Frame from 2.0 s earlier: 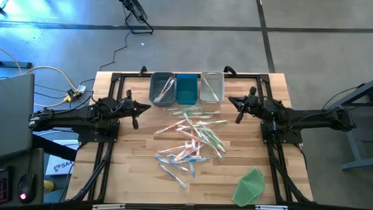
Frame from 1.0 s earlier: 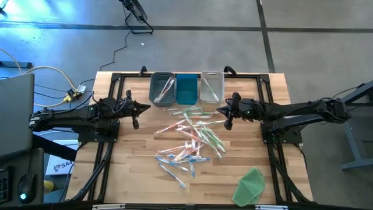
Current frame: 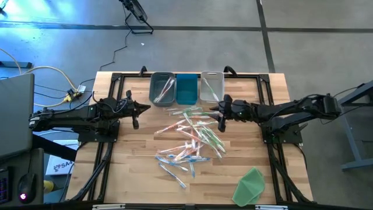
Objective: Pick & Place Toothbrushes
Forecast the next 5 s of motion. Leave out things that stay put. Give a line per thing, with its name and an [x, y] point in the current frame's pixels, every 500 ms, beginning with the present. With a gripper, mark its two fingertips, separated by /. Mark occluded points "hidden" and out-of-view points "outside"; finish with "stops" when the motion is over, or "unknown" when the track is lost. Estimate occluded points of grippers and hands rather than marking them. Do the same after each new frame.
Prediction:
wrapped green toothbrush: [213, 122] [213, 122] [213, 122] [213, 122] [211, 118] [211, 102] [214, 80] [214, 80] [213, 80] [212, 81] [211, 84]
robot's right gripper: [208, 115]/[210, 110] [212, 121]/[213, 116] [215, 125]/[215, 120] [215, 125]/[216, 120] [215, 122]/[215, 122] [215, 104]/[216, 104] [215, 86]/[215, 86] stops

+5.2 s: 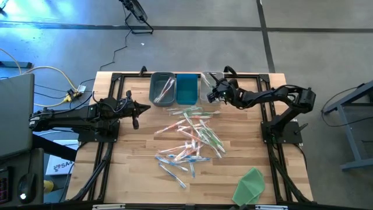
robot's left gripper: [150, 106]/[150, 106] [150, 106]/[150, 106] [150, 106]/[150, 106] [150, 106]/[150, 106] [150, 107]/[150, 107] [150, 109]/[150, 109] [152, 108]/[152, 108] [156, 112]/[156, 112] [158, 113]/[158, 113] [160, 111]/[160, 111] [165, 115]/[165, 115]
robot's right gripper: [212, 86]/[216, 84] [212, 81]/[216, 79] [205, 93]/[207, 90] [203, 117]/[205, 113] [207, 123]/[209, 119] [205, 117]/[205, 117] [209, 109]/[209, 109] [210, 104]/[210, 104] [218, 102]/[218, 102] [227, 101]/[227, 101] [228, 101]/[228, 101]

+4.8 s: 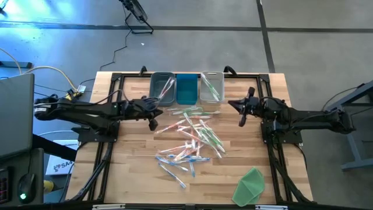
wrapped red toothbrush: [170, 127] [170, 127] [170, 127] [170, 127] [170, 127] [170, 127] [170, 127] [170, 127] [170, 129] [164, 128] [159, 116]
robot's left gripper: [163, 112]/[163, 112] [169, 119]/[169, 119] [169, 119]/[169, 119] [169, 117]/[170, 121] [169, 117]/[170, 121] [169, 118]/[171, 123] [168, 123]/[170, 127] [168, 126]/[170, 130] [169, 131]/[169, 131] [159, 130]/[159, 130] [154, 119]/[154, 119]

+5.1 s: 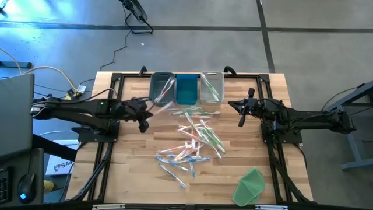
wrapped red toothbrush: [158, 112] [157, 88] [159, 79] [163, 75] [163, 80] [163, 83] stops
robot's left gripper: [153, 114]/[153, 114] [153, 93]/[153, 93] [155, 84]/[155, 84] [160, 80]/[160, 80] [160, 84]/[160, 84] [160, 87]/[160, 87] [159, 86]/[162, 87] [161, 80]/[164, 82] [163, 84]/[164, 85] [164, 87]/[164, 87] [168, 95]/[168, 95]

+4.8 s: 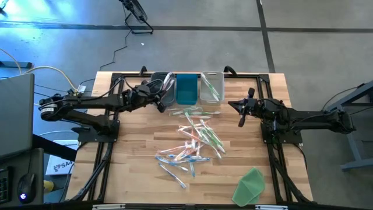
robot's left gripper: [166, 92]/[166, 92] [166, 99]/[166, 99] [167, 106]/[167, 106] [167, 113]/[167, 113] [157, 111]/[157, 111] [150, 112]/[150, 112] stops
robot's right gripper: [228, 102]/[228, 102] [228, 102]/[228, 102] [228, 102]/[228, 102] [228, 102]/[228, 102] [228, 102]/[228, 102] [226, 101]/[226, 101] [219, 105]/[219, 105] [212, 111]/[212, 111] stops

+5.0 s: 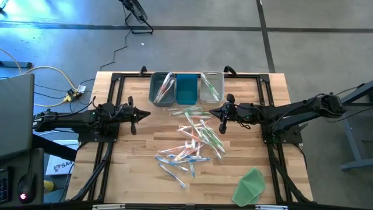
robot's right gripper: [209, 111]/[209, 111] [208, 113]/[208, 113] [200, 115]/[200, 115] [197, 115]/[197, 115] [197, 115]/[197, 115] [197, 115]/[197, 115] [196, 117]/[196, 117] [193, 126]/[195, 121] [189, 124]/[191, 119] stops

